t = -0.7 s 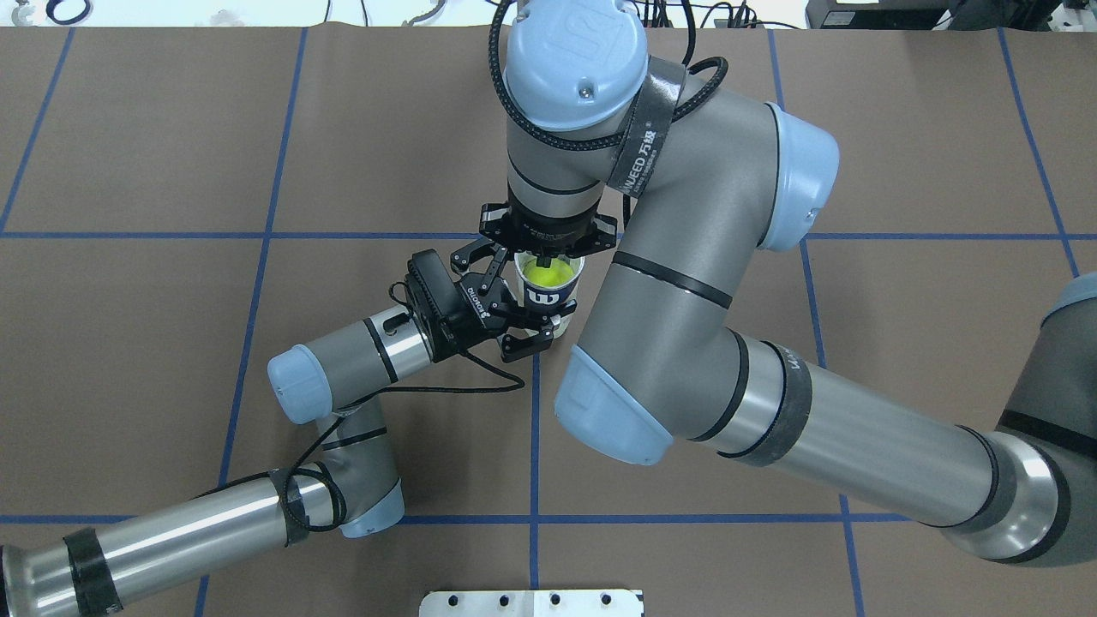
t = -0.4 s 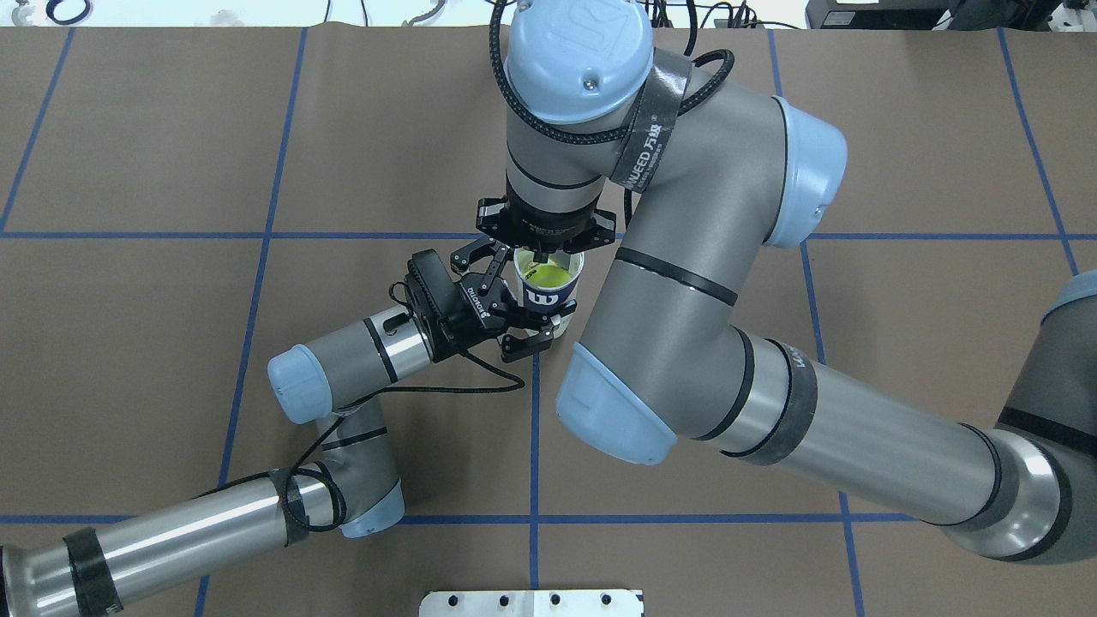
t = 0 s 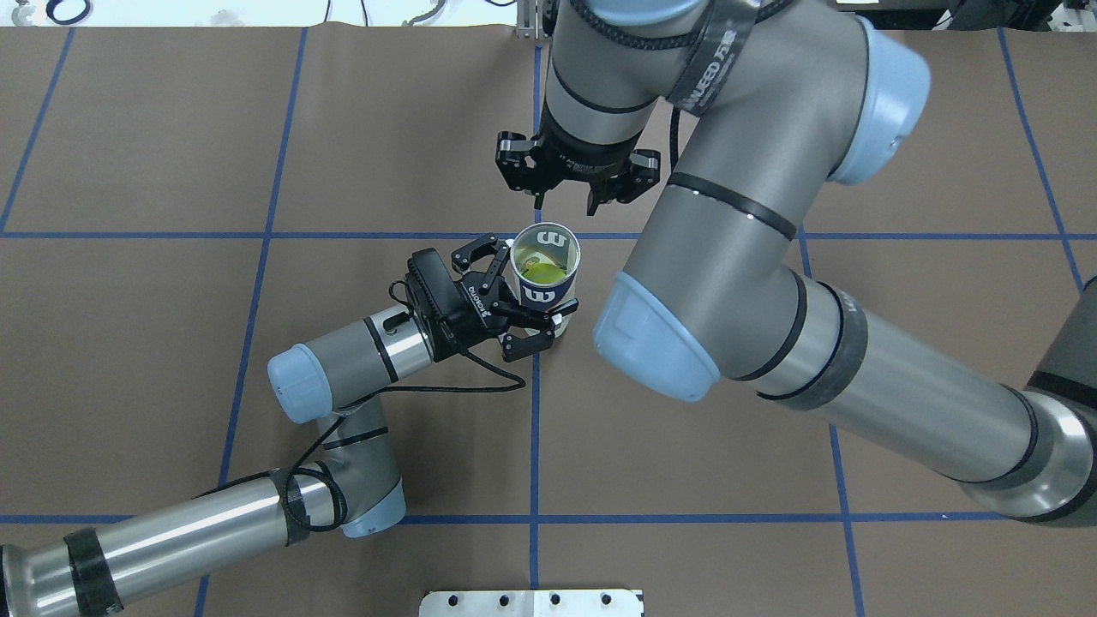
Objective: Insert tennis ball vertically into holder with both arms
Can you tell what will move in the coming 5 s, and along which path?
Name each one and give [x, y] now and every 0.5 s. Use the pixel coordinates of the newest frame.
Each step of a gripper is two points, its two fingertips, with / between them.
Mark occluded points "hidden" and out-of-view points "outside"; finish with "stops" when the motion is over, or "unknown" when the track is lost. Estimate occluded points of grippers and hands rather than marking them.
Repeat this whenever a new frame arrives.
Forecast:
robot's left gripper: [541, 244]/[576, 300] [553, 225]/[591, 286] [544, 193]/[586, 255] [434, 156]/[477, 214] [281, 137]/[329, 188] [150, 132]/[203, 181] [3, 119]/[58, 165] outside outside outside outside
robot's right gripper: [542, 201]/[590, 206] [595, 148]/[679, 153] [701, 123]/[781, 117] [868, 128]/[943, 109] [1059, 155]/outside outside outside stops

